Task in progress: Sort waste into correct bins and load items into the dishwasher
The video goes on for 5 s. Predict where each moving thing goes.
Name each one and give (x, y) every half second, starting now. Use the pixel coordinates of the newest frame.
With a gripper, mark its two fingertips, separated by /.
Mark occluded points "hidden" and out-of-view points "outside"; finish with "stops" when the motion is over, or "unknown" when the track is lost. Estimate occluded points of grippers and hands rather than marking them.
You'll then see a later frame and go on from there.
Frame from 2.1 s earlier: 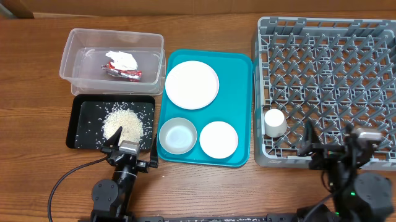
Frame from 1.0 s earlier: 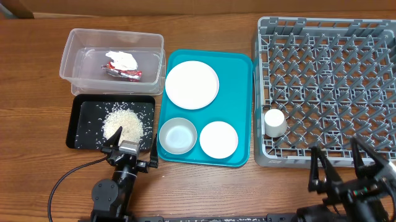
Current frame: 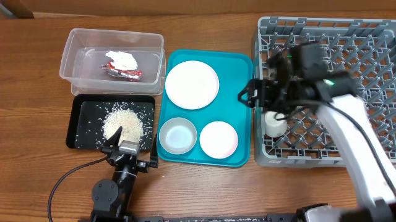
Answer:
small pink bowl: (218, 140) (218, 140) (217, 141) (219, 113) (313, 68) (344, 74) (332, 78) (313, 86) (307, 90) stops
pale grey bowl: (178, 136) (178, 136) (178, 136) (178, 136) (178, 136) (178, 136) (178, 136) (178, 136) (178, 136) (178, 136) (202, 118)
robot's right gripper: (239, 99)/(262, 103) (218, 132)/(240, 126) (231, 139)/(237, 137) (242, 112)/(242, 112) (340, 79)/(340, 79) (358, 87)/(359, 87) (340, 89)/(340, 89) (301, 90)/(315, 91) (209, 109)/(227, 107) (192, 138)/(204, 136) (222, 120)/(222, 120)

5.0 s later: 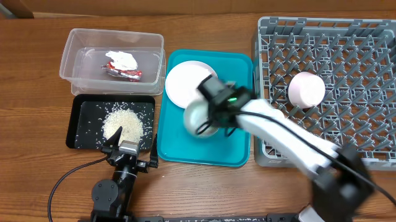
pale grey bowl: (202, 118) (319, 53) (385, 66) (375, 76) (373, 79) (382, 80) (362, 81) (349, 95) (342, 104) stops
pale pink plate: (192, 85) (192, 85) (192, 85) (192, 85) (192, 85) (192, 85) (192, 85) (192, 85) (192, 85) (192, 85) (196, 92)
robot's right gripper: (222, 120)/(222, 120) (346, 73)/(347, 73) outside (388, 96)/(388, 96) (366, 89)/(366, 89) outside (367, 93)/(371, 94) (332, 87)/(348, 91) (254, 80)/(272, 83) (214, 91)/(228, 93) (224, 96)/(224, 96)

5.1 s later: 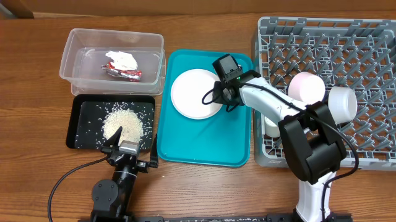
pale pink plate: (197, 94) (222, 62) (294, 29) (302, 37) (304, 41) (297, 46) (295, 47) stops
robot's right gripper: (226, 98)/(226, 98) (260, 65)/(260, 65) (329, 43)/(329, 43) (323, 49)/(323, 49) (325, 50)/(325, 50) (312, 45)/(320, 46) (265, 56)/(285, 54) (222, 123)/(258, 101) (277, 120)/(322, 105) (290, 113)/(329, 107) (271, 136)/(302, 128)

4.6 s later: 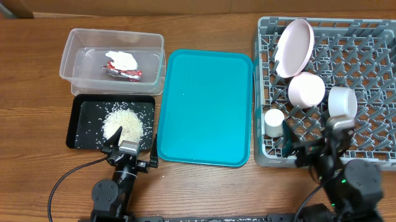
robot's right gripper: (283, 122)/(319, 115) (270, 134)/(301, 126) (269, 131)/(300, 123) stops

